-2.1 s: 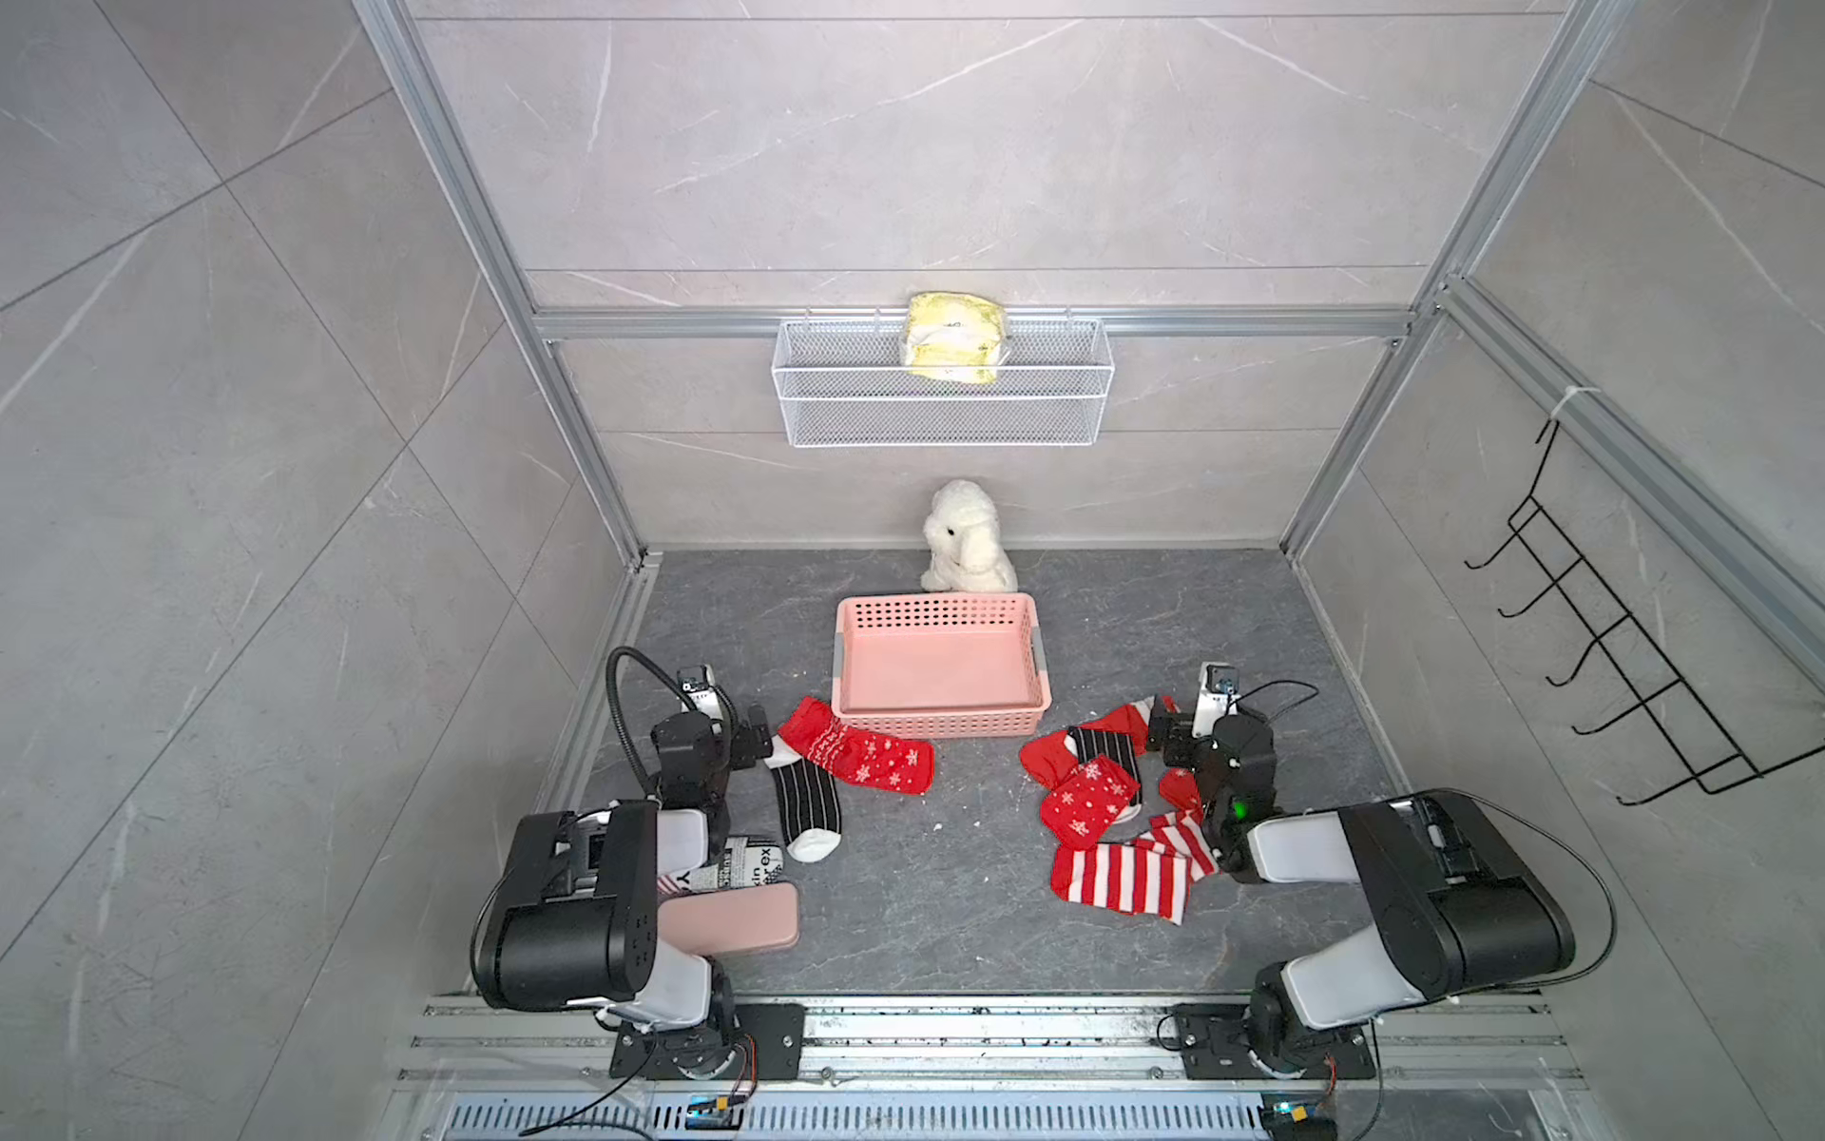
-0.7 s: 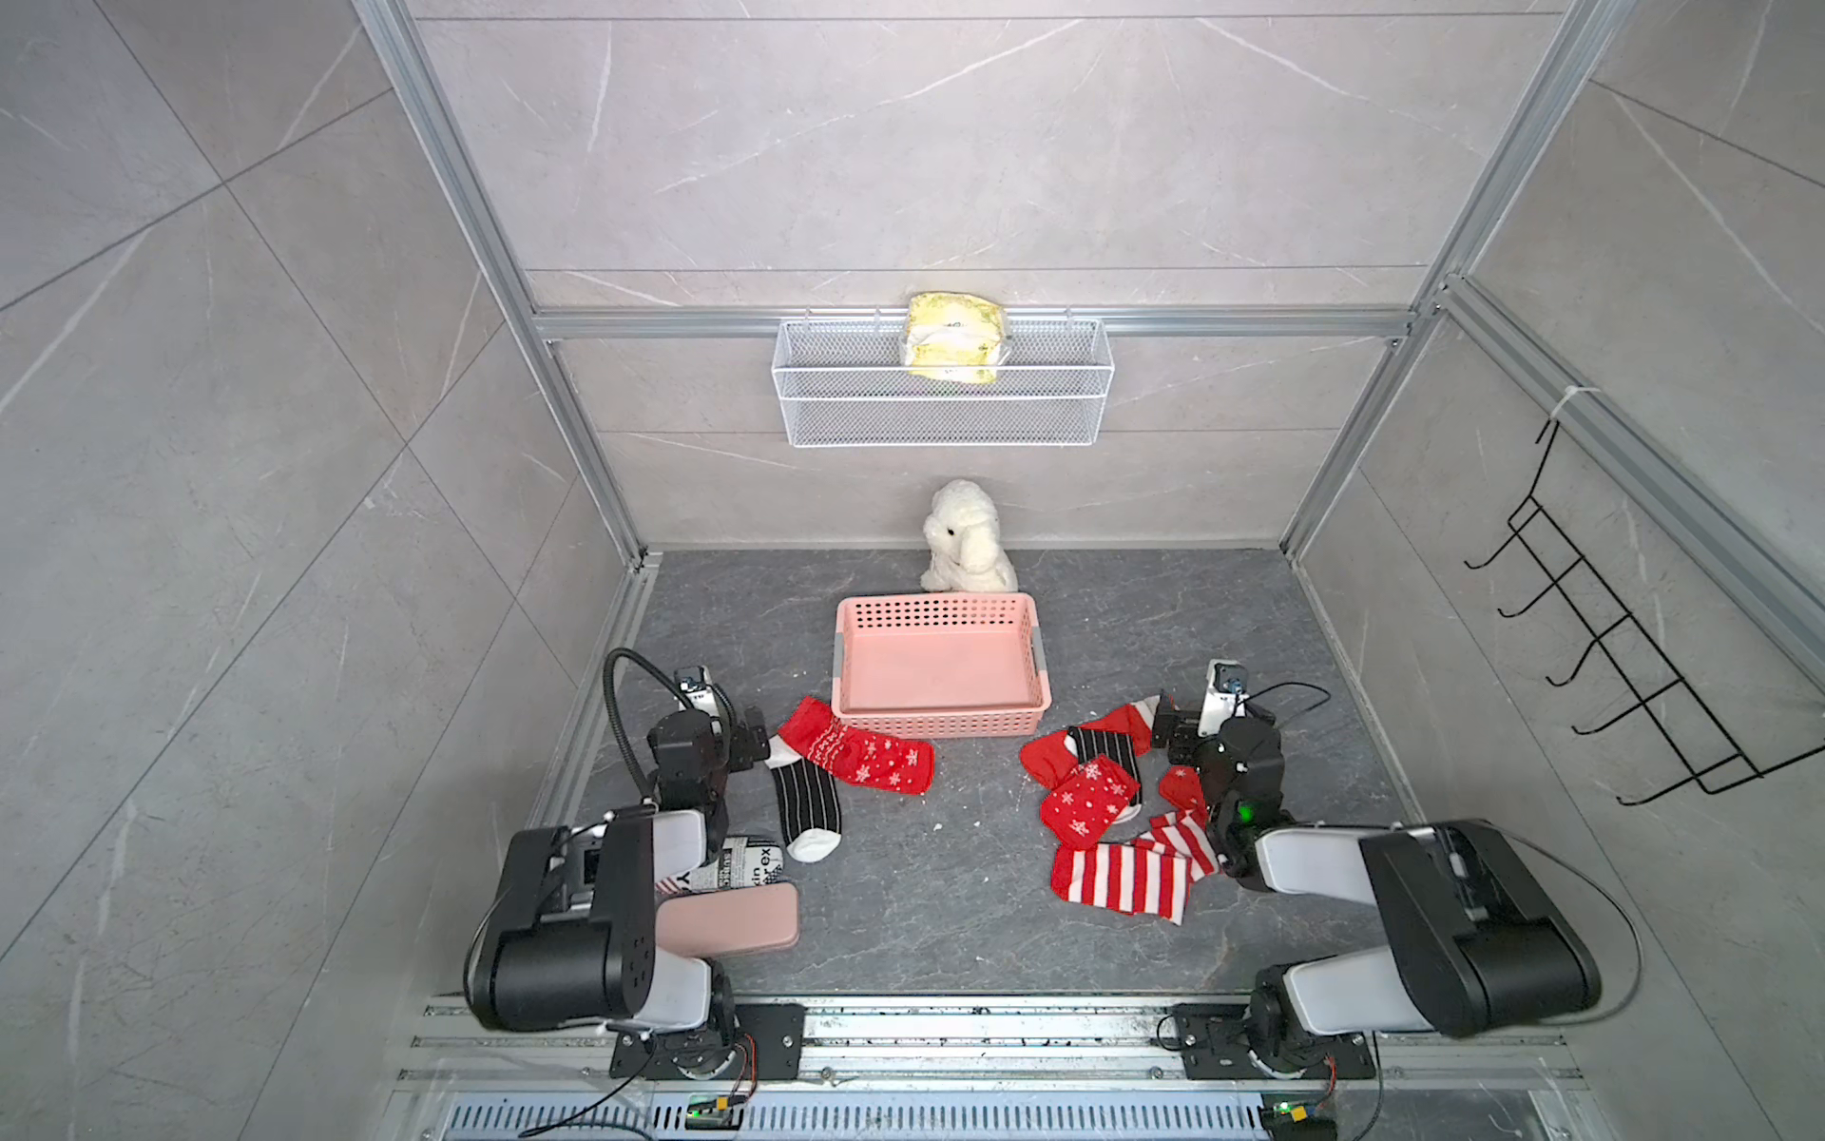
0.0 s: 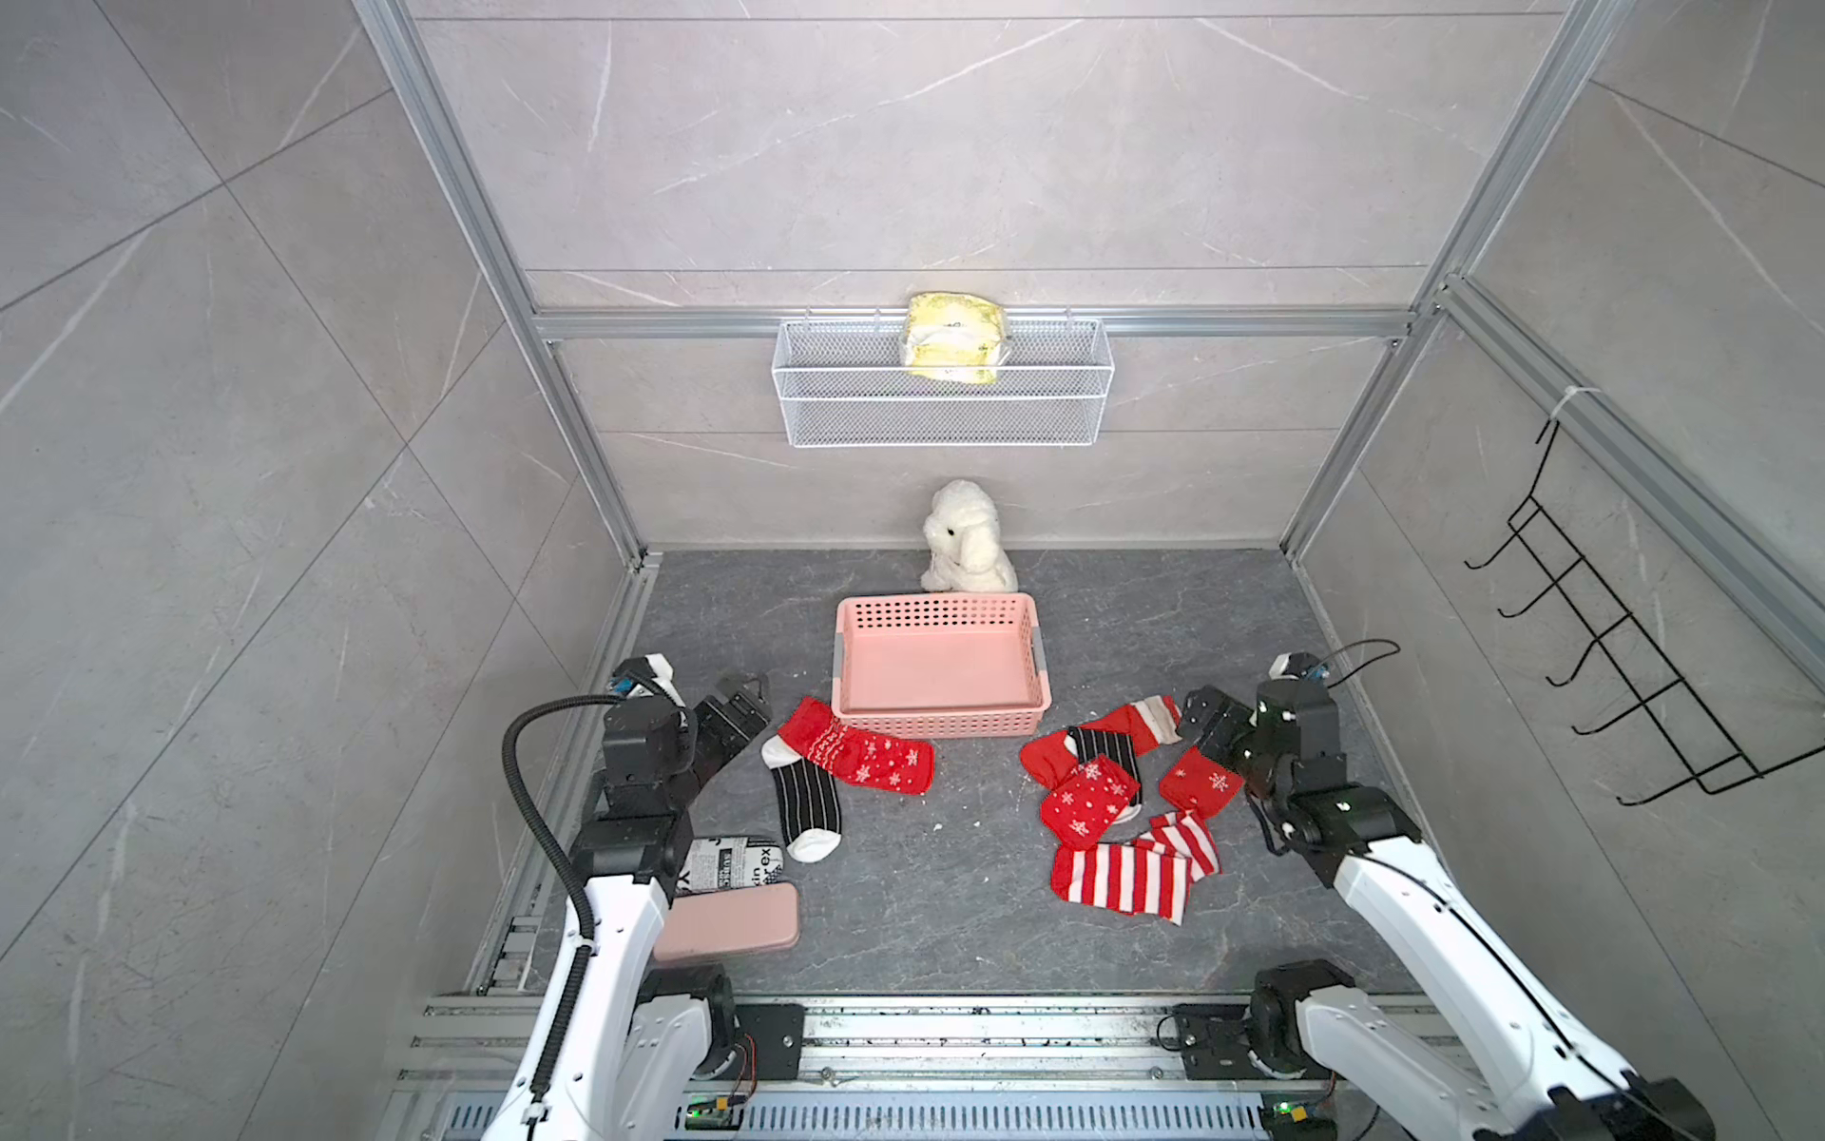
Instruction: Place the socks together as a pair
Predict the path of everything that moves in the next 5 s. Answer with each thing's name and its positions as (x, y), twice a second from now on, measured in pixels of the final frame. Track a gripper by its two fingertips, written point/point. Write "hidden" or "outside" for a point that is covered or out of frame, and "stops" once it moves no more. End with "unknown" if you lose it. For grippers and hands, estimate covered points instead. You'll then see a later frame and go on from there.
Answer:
left gripper: (736, 679)/(764, 685) (785, 722)/(808, 735) (793, 743)/(814, 759) stops
right gripper: (1181, 705)/(1206, 687) (1081, 796)/(1089, 770) (990, 833)/(991, 802) (943, 808)/(947, 779) (917, 799)/(923, 771) (907, 794)/(914, 769) (891, 781)/(893, 757) (918, 797)/(922, 772) (923, 791)/(928, 767) (908, 783)/(911, 766) (893, 776)/(895, 762)

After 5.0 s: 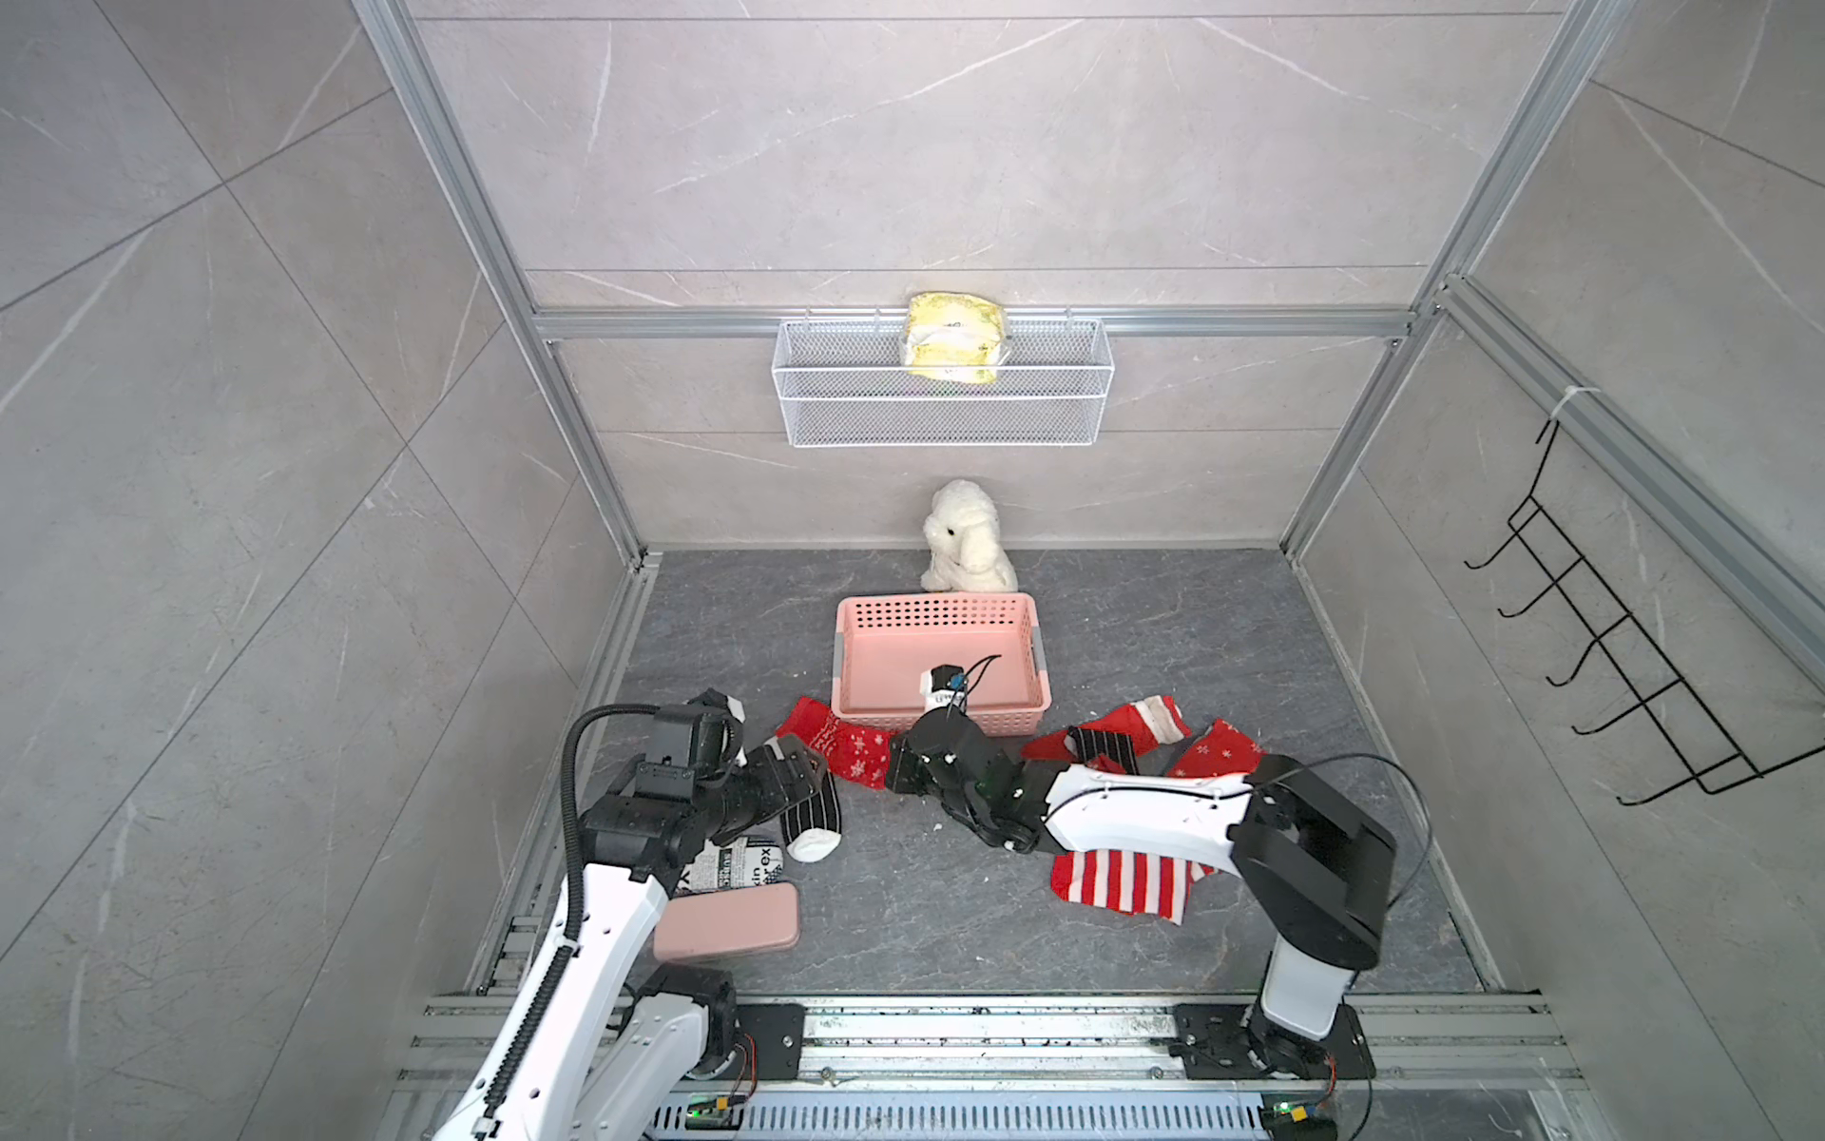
red snowflake bear sock: (853, 745) (938, 770) (991, 839) (936, 852) (918, 847) (918, 847) (939, 850) stops
left gripper: (790, 742)/(816, 762) (787, 745)/(810, 764) (786, 744)/(809, 764) (781, 742)/(804, 762) (786, 748)/(808, 767) (807, 782)/(830, 793) (812, 787)/(832, 798) (807, 776)/(824, 787) (814, 753)/(837, 774) (854, 825)/(867, 850) (858, 839)/(867, 861)
right gripper: (893, 776)/(895, 762) (941, 747)/(944, 733) (972, 797)/(975, 783) (878, 816)/(881, 802) (918, 838)/(921, 823) (961, 879)/(961, 861) (987, 887)/(987, 869) (992, 881)/(992, 861) (1005, 861)/(1005, 832) (1084, 839)/(1085, 807) (1096, 836)/(1099, 808)

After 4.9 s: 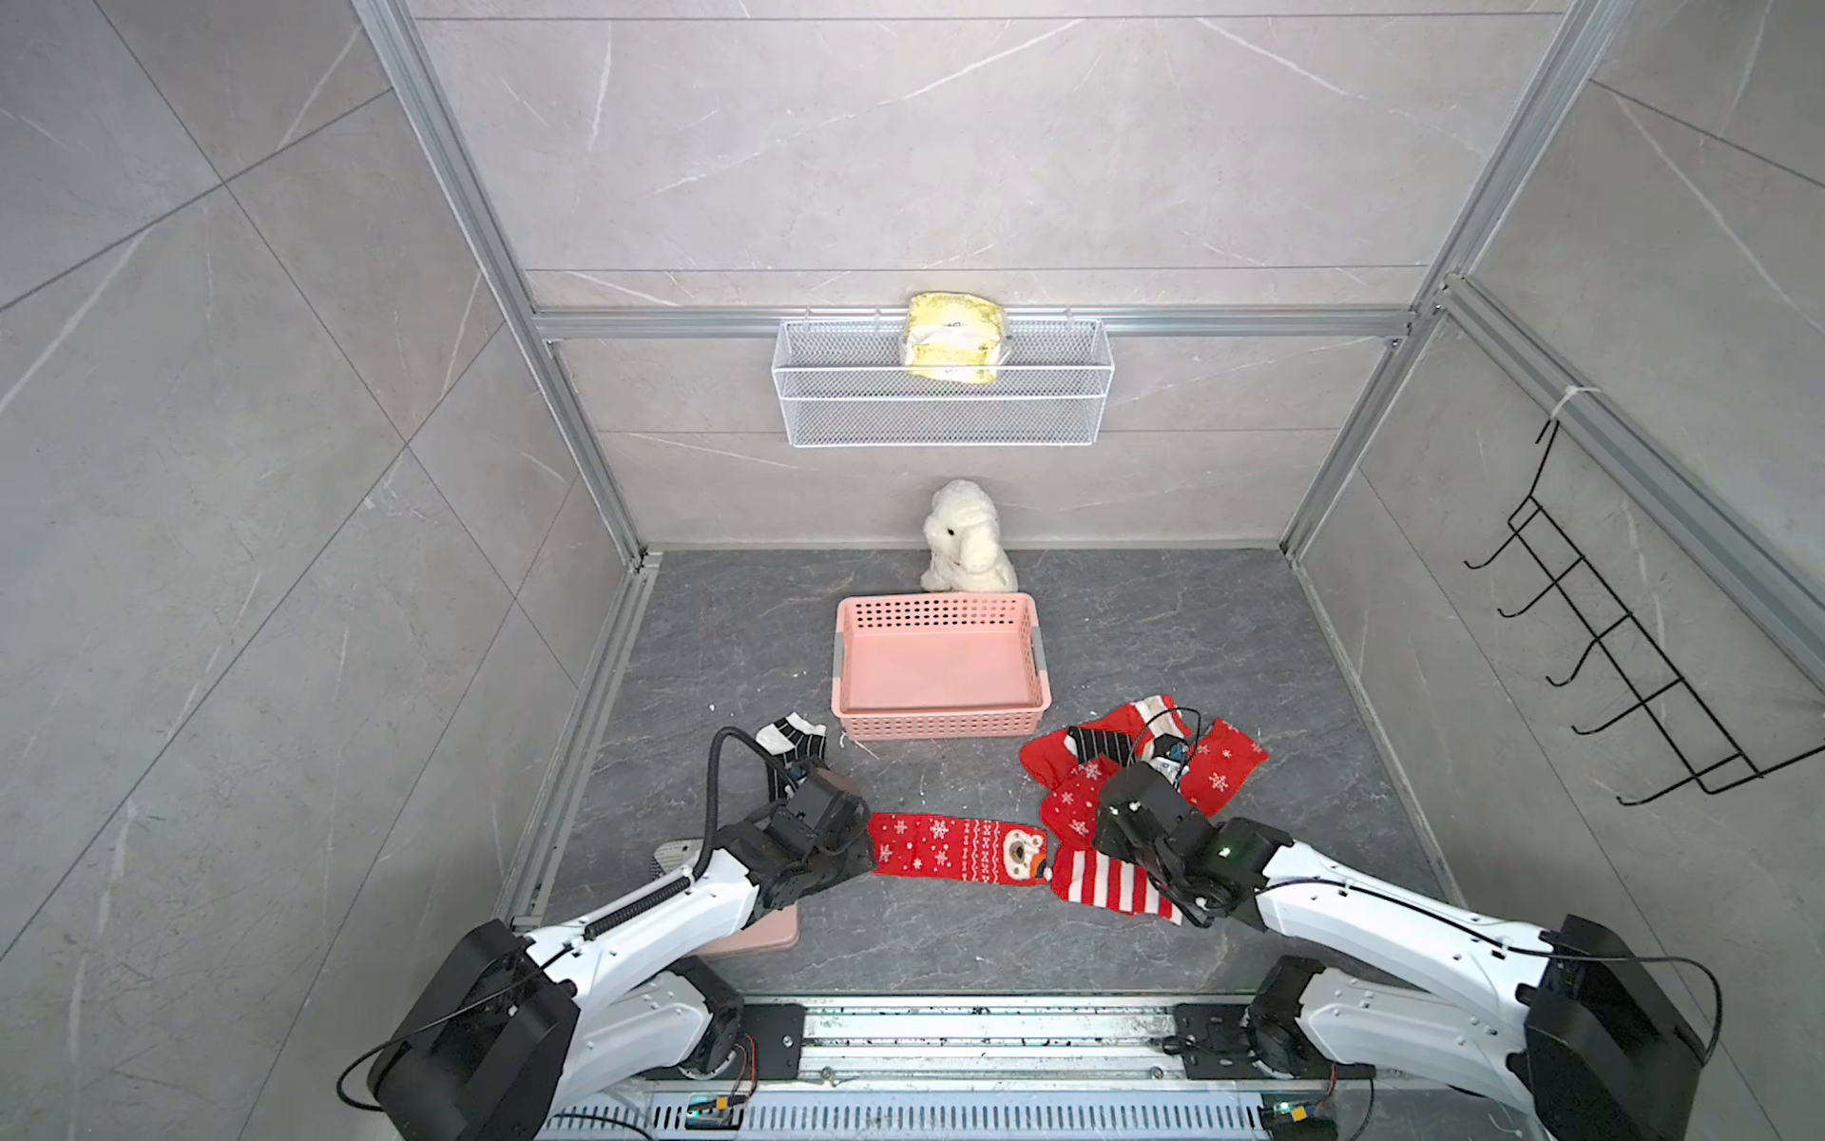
red snowflake bear sock: (1086, 804) (1079, 804) (1069, 795) (1054, 782) (1038, 781) (1032, 779) (1032, 781) (1026, 793) (989, 818) (975, 826) (978, 828)
left gripper: (858, 839)/(867, 861) (858, 839)/(867, 861) (890, 836)/(896, 863) (931, 834)/(935, 868) (956, 805)/(971, 841) (972, 775)/(999, 790) (965, 769)/(1010, 790) (966, 787)/(1003, 803) (996, 801)/(1007, 819) (1009, 800)/(1015, 823) (972, 828)/(977, 848)
right gripper: (1098, 839)/(1101, 807) (1090, 826)/(1093, 810) (1085, 809)/(1088, 794) (1077, 784)/(1080, 770) (1063, 775)/(1066, 761) (1061, 767)/(1064, 753) (1061, 770)/(1064, 755) (1057, 766)/(1061, 751) (1082, 772)/(1092, 749) (1135, 802)/(1150, 774) (1136, 819)/(1151, 790)

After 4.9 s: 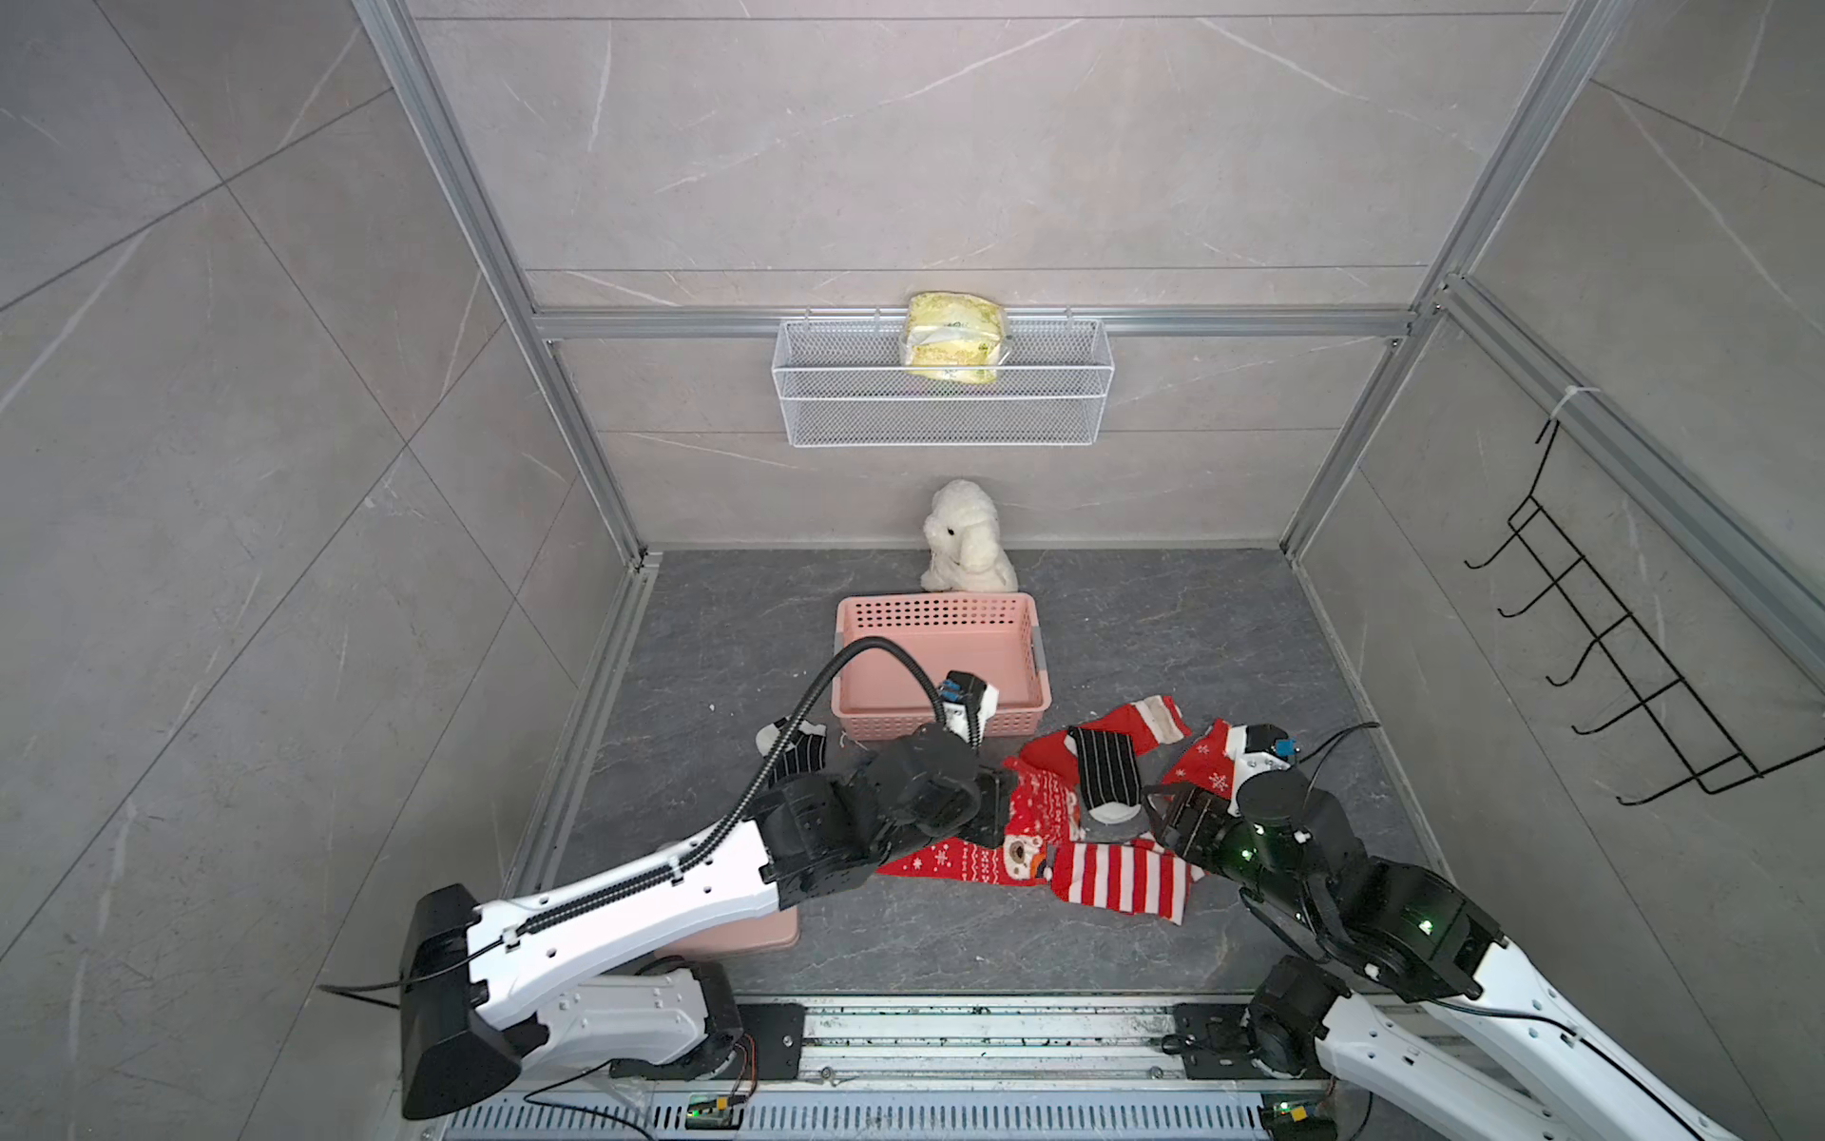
red snowflake bear sock: (987, 822) (942, 853) (930, 861) (930, 861) (930, 861) (930, 861) (930, 861) (930, 861) (932, 853) (943, 845) (947, 844)
left gripper: (995, 819)/(1001, 839) (878, 866)/(884, 884) (848, 879)/(854, 900) (850, 879)/(853, 907) (847, 881)/(844, 916) (856, 884)/(847, 924) (857, 892)/(849, 924) (856, 904)/(850, 924) (861, 867)/(858, 887) (880, 808)/(877, 826) (898, 787)/(893, 804)
right gripper: (1146, 816)/(1163, 787) (1095, 829)/(1103, 801) (1045, 836)/(1050, 804) (1012, 839)/(1018, 804) (1007, 839)/(1012, 807) (1004, 839)/(1009, 810) (1004, 839)/(1008, 816) (1004, 839)/(1007, 822) (1007, 833)/(1009, 816) (1023, 852)/(1026, 835) (1021, 859)/(1024, 841)

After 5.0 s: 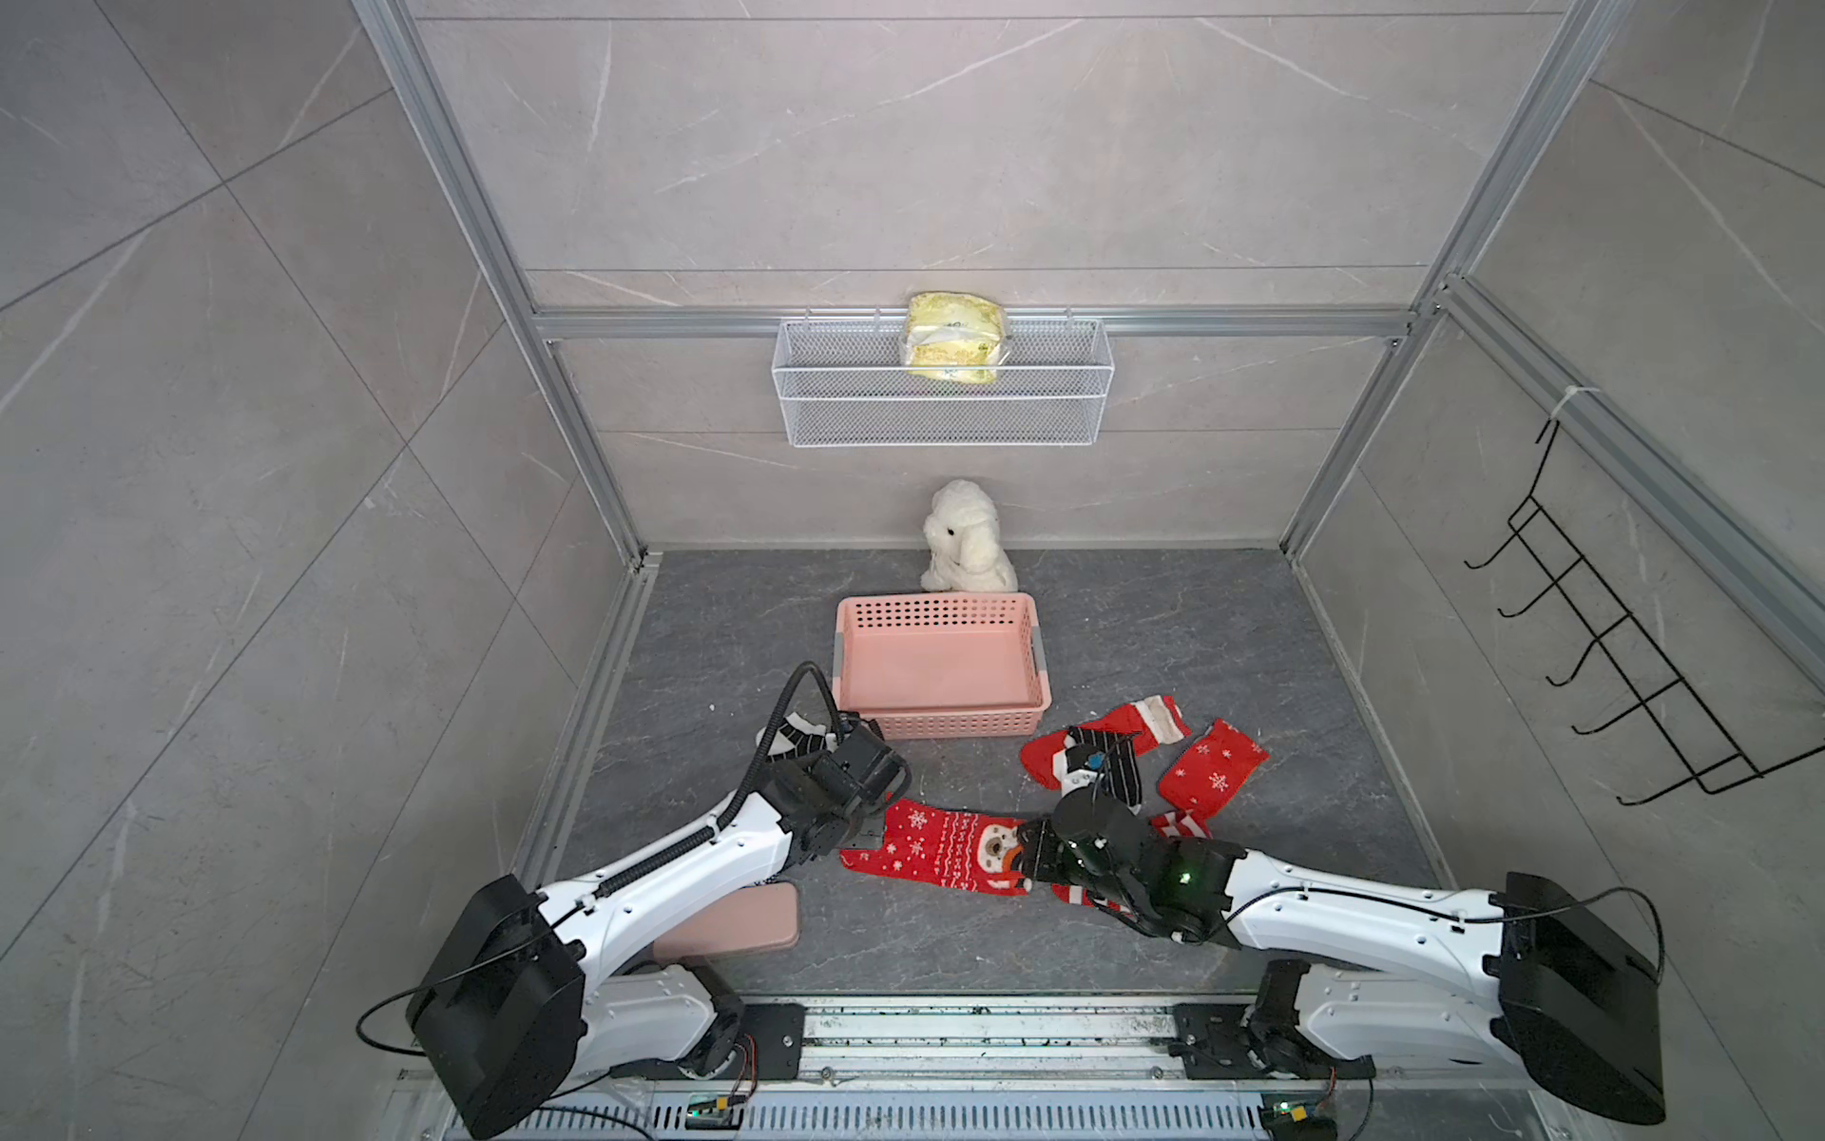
left gripper: (898, 787)/(893, 804) (901, 784)/(890, 813) (902, 789)/(885, 827) (903, 794)/(880, 841) (896, 802)/(873, 852) (884, 814)/(863, 860) (875, 823)/(863, 863) (875, 830)/(868, 863) (879, 835)/(874, 861) (883, 840)/(880, 859) (891, 834)/(888, 851)

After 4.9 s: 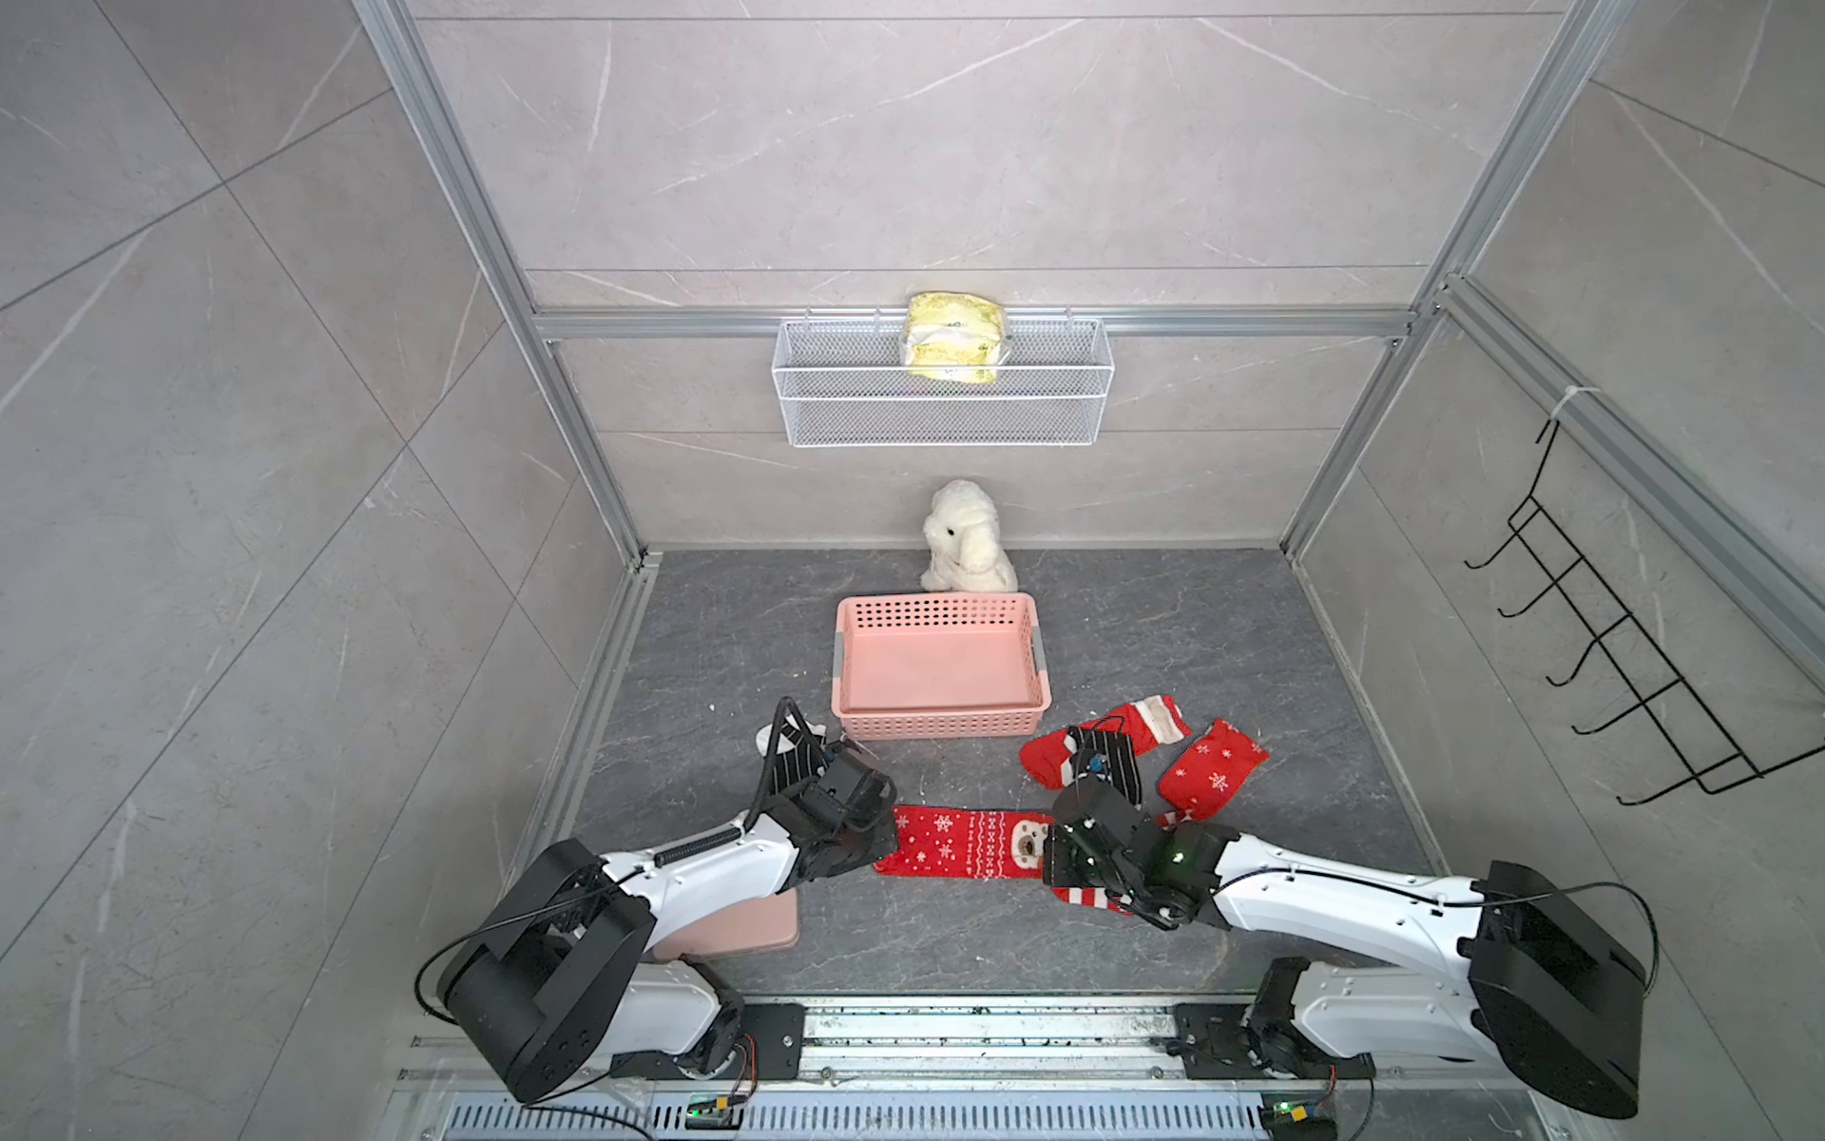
red snowflake bear sock: (964, 844) (967, 819) (950, 702) (933, 658) (932, 660) stops
red snowflake bear sock: (964, 841) (967, 816) (950, 699) (933, 656) (932, 657) (938, 670) stops
left gripper: (890, 839)/(887, 856) (895, 816)/(893, 833) (900, 695)/(897, 712) (892, 636)/(889, 651) (899, 632)/(894, 646) (901, 642)/(884, 653) (901, 648)/(870, 659) (898, 642)/(866, 654) (895, 637)/(862, 649) (885, 636)/(854, 650) (858, 697)/(837, 722)
right gripper: (1046, 861)/(1049, 844) (1044, 836)/(1046, 819) (1013, 715)/(1016, 697) (979, 663)/(982, 648) (972, 661)/(975, 646) (978, 670)/(978, 650) (990, 676)/(987, 645) (995, 673)/(992, 642) (1000, 670)/(997, 639) (1015, 673)/(1013, 642) (1089, 739)/(1089, 706)

